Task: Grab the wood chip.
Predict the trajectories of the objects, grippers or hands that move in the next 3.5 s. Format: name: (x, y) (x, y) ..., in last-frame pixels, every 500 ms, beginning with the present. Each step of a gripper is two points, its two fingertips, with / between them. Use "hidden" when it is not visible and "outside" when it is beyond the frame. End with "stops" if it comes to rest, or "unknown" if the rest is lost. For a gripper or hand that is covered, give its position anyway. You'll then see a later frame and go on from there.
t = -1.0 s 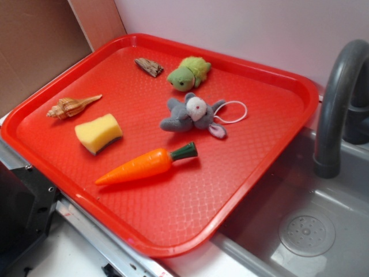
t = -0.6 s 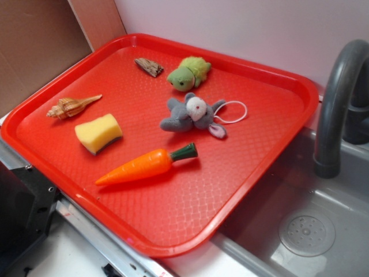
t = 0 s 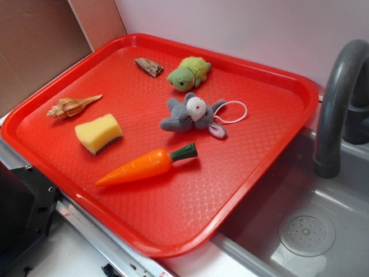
brown wood chip: (149, 67) (149, 67) (149, 67) (149, 67) (152, 66) (149, 62) (126, 44) (107, 29)
robot's right gripper: outside (64, 17)/(108, 4) (93, 44)/(133, 31) (121, 59)/(158, 48) (126, 67)/(162, 58) (143, 70)/(169, 64) (120, 60)/(141, 61) (108, 30)/(126, 39)

